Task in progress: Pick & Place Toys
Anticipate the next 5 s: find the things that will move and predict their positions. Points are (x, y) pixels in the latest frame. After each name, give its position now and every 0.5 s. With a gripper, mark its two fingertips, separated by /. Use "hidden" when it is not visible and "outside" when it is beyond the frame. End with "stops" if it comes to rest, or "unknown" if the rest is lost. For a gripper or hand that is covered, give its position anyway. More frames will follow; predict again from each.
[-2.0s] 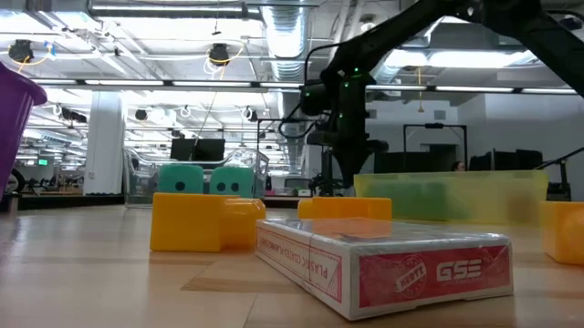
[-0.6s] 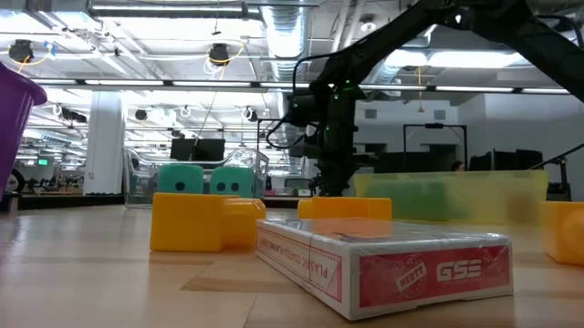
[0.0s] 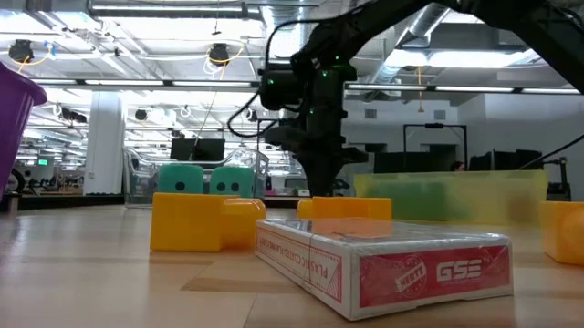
red toy block: hidden (294, 211) (290, 211) (286, 210) (286, 210) (286, 210) (300, 210) stops
robot's right gripper: (321, 215)/(321, 215) (314, 220)/(314, 220) (275, 189)/(276, 189) (284, 166)/(282, 169) (276, 173)/(254, 169) (274, 173)/(245, 168) (291, 225)/(264, 219) (259, 186)/(266, 189) (274, 185)/(304, 189) (289, 200)/(320, 201) (294, 218)/(322, 218)

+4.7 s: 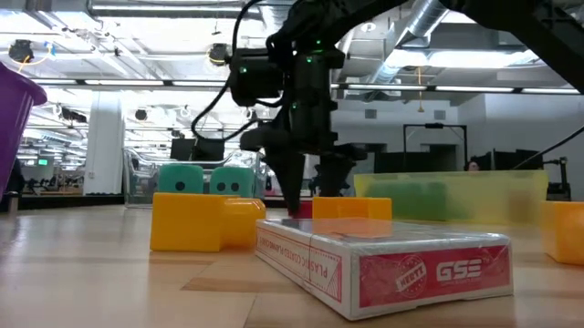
red toy block: (307, 210) (304, 208) (294, 165) (340, 109) (427, 124) (491, 153) (497, 171) (494, 194) (493, 208) stops
robot's right gripper: (295, 214)/(326, 214) (304, 225)/(325, 224) (276, 171)/(290, 177) (325, 107)/(336, 110) (421, 125)/(433, 126) (481, 162)/(495, 162) (477, 172)/(492, 172) (469, 169)/(494, 171) (434, 96)/(451, 113) (442, 69)/(457, 90) (444, 60)/(457, 85)

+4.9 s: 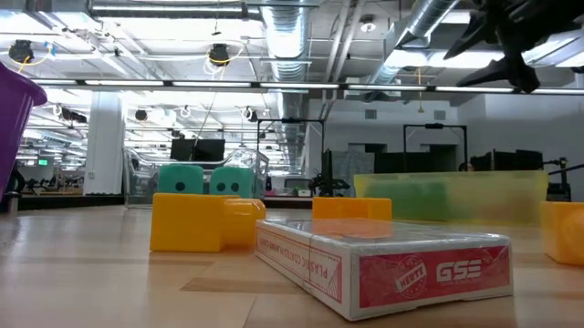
robot's right gripper: (443, 64)/(456, 87) (464, 53)/(483, 83) (527, 83)/(582, 107) (530, 82)/outside (561, 105)/outside outside outside outside (582, 236)/outside (574, 236)/outside (519, 150)/(582, 165)

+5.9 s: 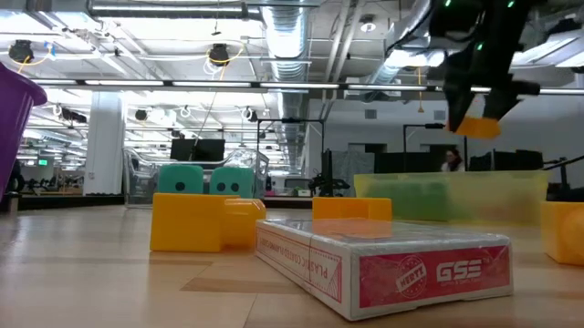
orange toy block: (474, 128) (489, 171) (486, 185) (482, 193) stops
robot's right gripper: (454, 131)/(480, 134) (473, 180)/(493, 177) (475, 188)/(495, 185) (469, 187)/(498, 187) (449, 149)/(483, 161) (430, 63)/(451, 100) (427, 40)/(443, 84) (424, 16)/(435, 66) (429, 6)/(437, 60) outside/(440, 54) outside/(441, 53)

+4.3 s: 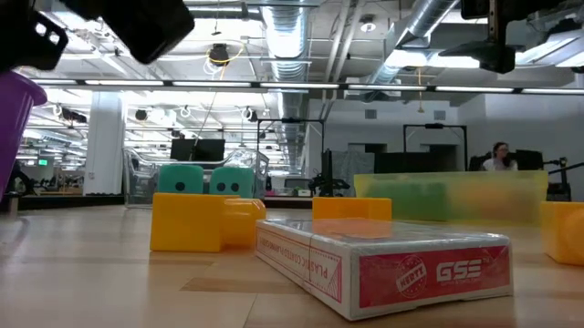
red and white playing card box: hidden hidden hidden hidden hidden (27, 121) (140, 95) (291, 60) (297, 59) (303, 58) (319, 42)
robot's left gripper: outside outside outside outside outside outside (187, 95)/(232, 68) (276, 70)/(309, 42) (284, 68)/(315, 41) (284, 67)/(314, 39) (304, 50)/(331, 16)
robot's right gripper: outside/(439, 56) outside/(440, 54) outside/(441, 52) outside/(441, 53) outside/(441, 53) outside/(441, 53) outside/(438, 49) outside/(395, 52) (324, 24)/(343, 71) (318, 24)/(335, 65) (321, 19)/(334, 60)

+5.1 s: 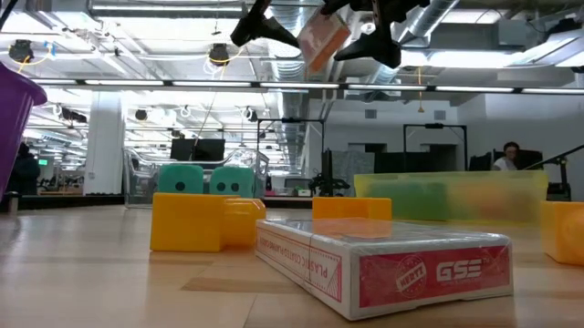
red and white playing card box: (323, 38) (328, 35) (326, 33) (339, 52) (386, 115) (428, 138) (442, 153) (443, 171) (447, 186) (450, 194) (450, 196)
robot's left gripper: (307, 47)/(334, 13) (312, 44)/(338, 7) (308, 48)/(337, 8) (285, 32)/outside (240, 9)/outside stops
robot's right gripper: (322, 18)/(334, 60) (323, 27)/(336, 63) (325, 38)/(328, 47) (335, 53)/(339, 62) (380, 115)/(387, 119) (425, 138)/(431, 140) (436, 153)/(444, 154) (437, 174)/(445, 175) (441, 181)/(448, 181) (443, 191)/(450, 192) (435, 191)/(449, 193)

